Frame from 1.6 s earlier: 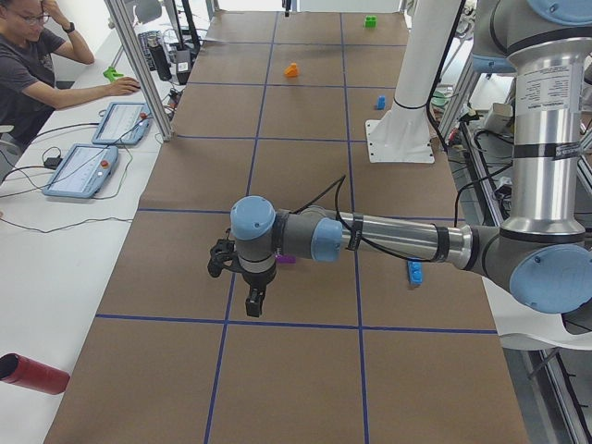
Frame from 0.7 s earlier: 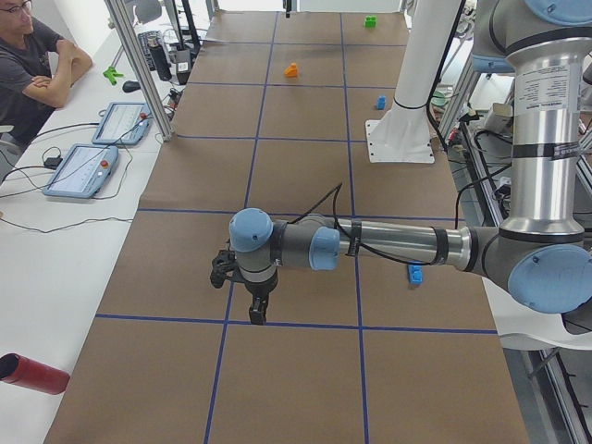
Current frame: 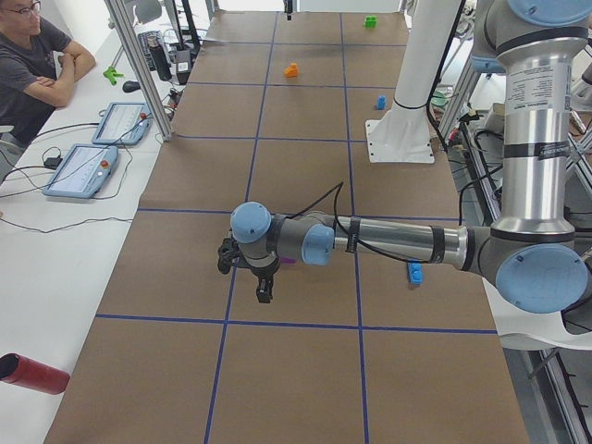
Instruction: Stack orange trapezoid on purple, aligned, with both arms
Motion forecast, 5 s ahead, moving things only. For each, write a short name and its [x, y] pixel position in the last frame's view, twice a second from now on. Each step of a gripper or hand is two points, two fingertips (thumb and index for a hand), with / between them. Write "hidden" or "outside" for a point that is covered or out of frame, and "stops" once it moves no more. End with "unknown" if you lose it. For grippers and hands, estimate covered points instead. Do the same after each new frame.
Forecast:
purple trapezoid block: [281, 256] [281, 256] [281, 256] [281, 256] [276, 241] [268, 221] [284, 156] [288, 138] stops
robot's left gripper: [269, 295]/[273, 265] [278, 272]/[278, 246] [285, 266]/[287, 242] [287, 267]/[290, 245] [288, 260]/[290, 252] [275, 217]/[277, 209] [292, 154]/[293, 148] [294, 134]/[295, 129] [294, 135]/[295, 131] stops

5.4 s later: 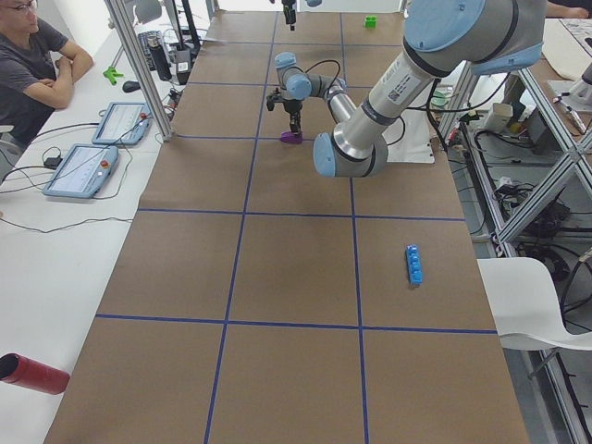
human hand on the left: [60, 62]/[68, 61] [60, 62]/[68, 61] [59, 63]/[67, 61] [58, 63]/[67, 61] [58, 63]/[67, 61] [54, 59]/[63, 57] [44, 50]/[53, 47] [33, 41]/[43, 37] [32, 38]/[41, 33] [34, 36]/[42, 31] [36, 35]/[43, 30]
robot's left gripper: [298, 138]/[299, 131] [293, 134]/[295, 122] [286, 125]/[288, 112] [285, 126]/[287, 112] [285, 126]/[287, 113] [286, 125]/[287, 112] [286, 126]/[288, 113] [284, 137]/[286, 123] [282, 158]/[287, 143] [282, 165]/[287, 150] [282, 166]/[287, 150]
robot's right gripper: [293, 32]/[288, 26] [292, 35]/[288, 29] [285, 52]/[284, 45] [291, 70]/[288, 62] [295, 75]/[291, 67] [295, 75]/[292, 67] [295, 75]/[293, 70] [291, 75]/[290, 72] [290, 89]/[290, 85] [300, 111]/[301, 107] [300, 121]/[301, 117]

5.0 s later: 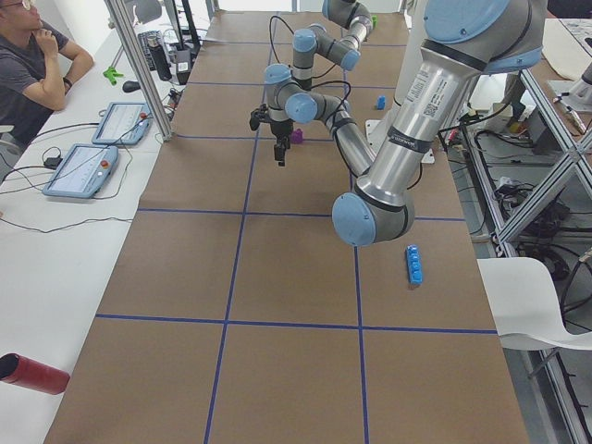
human hand on the left: [36, 35]/[43, 30] [37, 36]/[43, 31] [37, 36]/[43, 31] [38, 37]/[43, 32] [38, 37]/[43, 32] [38, 37]/[43, 32] [38, 37]/[44, 33] [38, 38]/[44, 33] [39, 38]/[44, 34] [50, 41]/[59, 40] [64, 44]/[75, 47]
robot's left gripper: [282, 166]/[287, 150] [282, 166]/[288, 150] [282, 166]/[288, 150] [283, 166]/[288, 150] [283, 167]/[288, 151] [283, 167]/[288, 151] [283, 167]/[288, 151] [283, 167]/[288, 151] [283, 165]/[288, 150] [278, 168]/[284, 153] [261, 198]/[271, 180]
robot's right gripper: [300, 121]/[301, 116] [299, 125]/[300, 120] [300, 127]/[301, 122] [299, 128]/[300, 123] [299, 129]/[300, 125] [300, 131]/[301, 126] [300, 131]/[301, 127] [301, 132]/[301, 127] [301, 133]/[301, 120] [289, 110]/[290, 99] [282, 72]/[282, 63]

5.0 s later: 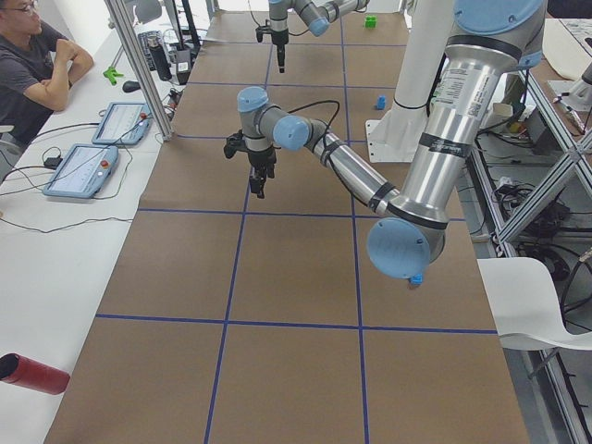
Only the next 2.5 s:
green-handled reacher tool: [117, 65] [117, 66] [117, 64] [112, 46] [111, 40] [111, 39]
human hand on the left: [63, 43]/[74, 46] [89, 62]/[101, 61] [111, 76]/[123, 74] [97, 64]/[108, 69] [90, 60]/[100, 64] [87, 59]/[95, 61]
robot's left gripper: [261, 197]/[271, 179] [251, 244]/[264, 221] [241, 301]/[255, 272] [241, 311]/[253, 280] stops
robot's right gripper: [282, 74]/[283, 64] [284, 38]/[283, 30] [294, 24]/[293, 16] stops

